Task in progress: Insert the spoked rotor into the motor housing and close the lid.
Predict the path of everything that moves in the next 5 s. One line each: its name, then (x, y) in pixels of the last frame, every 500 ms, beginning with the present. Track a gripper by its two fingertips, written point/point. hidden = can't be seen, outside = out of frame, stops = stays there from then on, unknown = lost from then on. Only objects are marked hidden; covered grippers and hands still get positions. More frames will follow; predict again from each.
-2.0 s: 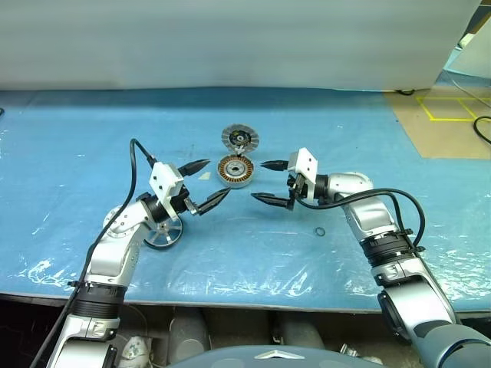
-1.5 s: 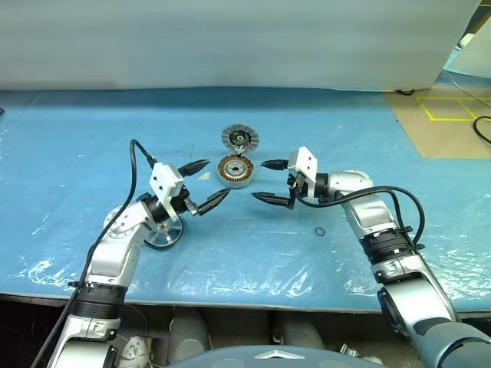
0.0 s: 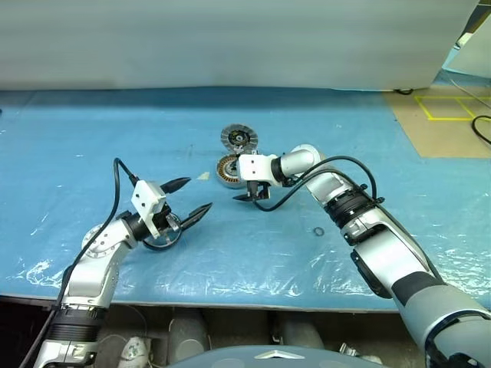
round motor housing with copper coils: (234, 171) (233, 171) (236, 166) (236, 170) (238, 179) (242, 195) (242, 200) stops
round silver lid with circuit board: (239, 138) (238, 138) (244, 136) (243, 141) (245, 147) (246, 161) (248, 166) stops
left gripper: (192, 179)/(213, 203) (190, 179)/(211, 203) (190, 179)/(212, 203) (192, 179)/(213, 204) (198, 180)/(218, 206) (205, 181)/(224, 209) (208, 190)/(226, 217) (210, 195)/(228, 223) (218, 198)/(236, 227) (225, 200)/(242, 231) (226, 200)/(243, 231)
right gripper: (237, 166)/(232, 198) (235, 169)/(234, 187) (238, 165)/(236, 181) (238, 169)/(238, 185) (242, 177)/(241, 194) (248, 193)/(245, 211) (247, 196)/(242, 216) (253, 194)/(254, 209) (290, 202)/(287, 216) (319, 210)/(314, 223) (317, 219)/(313, 232)

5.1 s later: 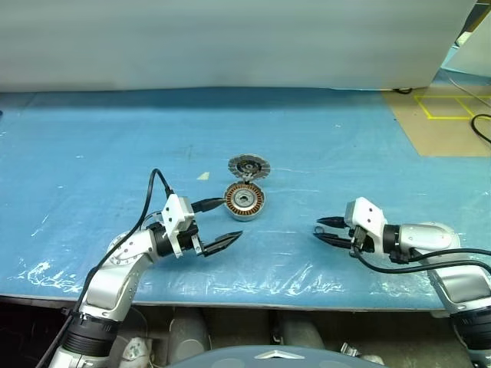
small dark ring washer: (319, 232) (319, 232) (320, 232) (321, 231) (284, 186) (251, 190) (246, 196) stops
left gripper: (226, 200)/(243, 232) (224, 201)/(241, 232) (224, 201)/(240, 232) (224, 201)/(240, 232) (215, 199)/(232, 228) (206, 196)/(224, 225) stops
right gripper: (316, 221)/(313, 234) (317, 224)/(314, 237) (320, 225)/(317, 237) (321, 225)/(319, 236) (285, 181)/(282, 192) (251, 185)/(249, 196) (248, 191)/(247, 201) (244, 190)/(243, 201) stops

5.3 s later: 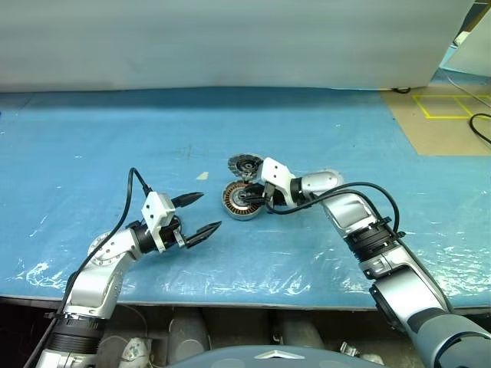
round silver lid with circuit board: (249, 166) (249, 166) (249, 166) (249, 166) (249, 166) (249, 166) (246, 166) (241, 167) (238, 171) stops
left gripper: (204, 193)/(222, 222) (203, 195)/(221, 222) (204, 195)/(221, 223) (204, 195)/(221, 223) (204, 193)/(222, 221) (203, 188)/(221, 215) (188, 182)/(206, 209) (161, 208)/(175, 238) (147, 213)/(154, 241) (158, 213)/(162, 241) (159, 215)/(163, 241)
right gripper: (243, 189)/(242, 200) (239, 183)/(236, 203) (235, 190)/(234, 197) (239, 191)/(238, 194) (238, 190)/(237, 193) (232, 187)/(232, 190) (236, 182)/(235, 185) (223, 189)/(222, 192) (217, 196)/(216, 199) (218, 195)/(217, 197) (220, 191)/(219, 194)

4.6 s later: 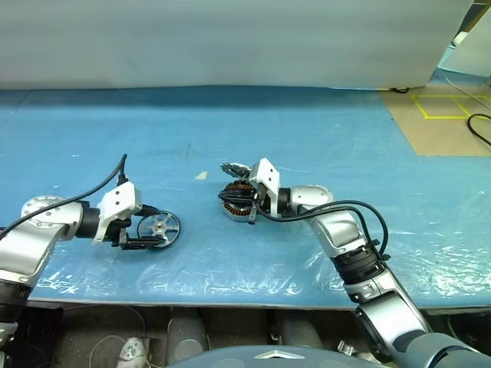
round silver lid with circuit board: (240, 171) (241, 171) (243, 172) (244, 168) (245, 164) (245, 164) (244, 164) (232, 159) (224, 162) (235, 161) (238, 160)
silver spoked rotor: (159, 230) (158, 232) (160, 232) (195, 208) (232, 188) (239, 191) (238, 192) (234, 195) (233, 196) (240, 196) (243, 195)
left gripper: (161, 212)/(165, 241) (159, 216)/(162, 241) (157, 219)/(160, 238) (191, 198)/(195, 214) (226, 182)/(229, 195) (232, 183)/(236, 196) (232, 183)/(236, 197) (230, 186)/(234, 200) (230, 187)/(234, 200) (238, 178)/(244, 190) (246, 176)/(249, 181)
right gripper: (219, 194)/(218, 196) (220, 191)/(220, 193) (222, 187)/(222, 189) (235, 173)/(234, 176) (245, 161)/(244, 164) stops

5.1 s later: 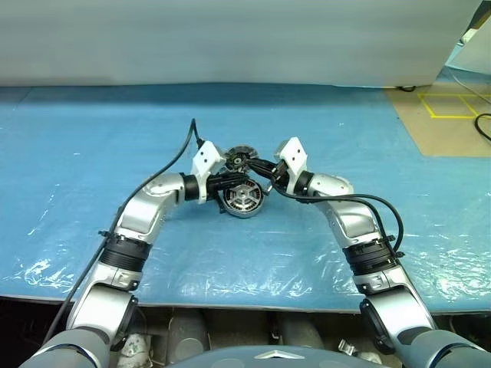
round motor housing with copper coils: (243, 199) (243, 198) (246, 200) (251, 205) (252, 205) stops
round silver lid with circuit board: (239, 160) (238, 160) (239, 162) (242, 167) (244, 168) (250, 170) (257, 180) (259, 192) (259, 197) (259, 202) (256, 201)
silver spoked rotor: (243, 195) (243, 195) (246, 197) (251, 202) (252, 202) (255, 202) (257, 202) (257, 202) hidden hidden hidden
left gripper: (248, 176)/(249, 179) (249, 189)/(250, 192) (245, 187)/(246, 190) (233, 174)/(235, 177) (229, 148)/(231, 151) (247, 145)/(249, 147) (267, 166)/(269, 169) (269, 180)/(270, 183) (267, 190)/(268, 193) (261, 196)/(262, 199) (236, 194)/(237, 196)
right gripper: (247, 160)/(245, 163) (249, 159)/(247, 162) (249, 160)/(247, 162) (249, 168)/(248, 171) (255, 187)/(254, 190) (263, 202)/(263, 205) (271, 199)/(270, 202) (272, 189)/(272, 192) (266, 181)/(266, 184) (261, 175)/(259, 180) (257, 176)/(249, 195)

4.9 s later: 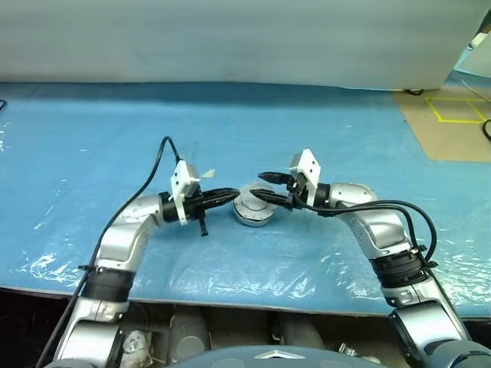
round motor housing with copper coils: (255, 205) (254, 205) (253, 203) (254, 203) (252, 202) (248, 202) (246, 204) (244, 202) (245, 203) stops
round silver lid with circuit board: (256, 202) (255, 201) (254, 199) (255, 199) (252, 198) (249, 198) (246, 199) (244, 198) (245, 199) stops
left gripper: (239, 191)/(240, 193) (222, 205)/(223, 207) (220, 202)/(221, 205) (220, 202)/(221, 205) (219, 202)/(220, 204) (219, 202)/(219, 204) (219, 201)/(220, 204) (220, 201)/(221, 203) (225, 199)/(226, 202) (232, 199)/(233, 201) (233, 199)/(234, 202)
right gripper: (258, 176)/(249, 191) (255, 180)/(246, 209) (252, 176)/(244, 206) (252, 179)/(246, 211) (250, 182)/(244, 206) (247, 183)/(240, 205) (244, 185)/(236, 207) (243, 184)/(233, 206) (244, 184)/(234, 207) (247, 182)/(236, 207) (252, 180)/(238, 206)

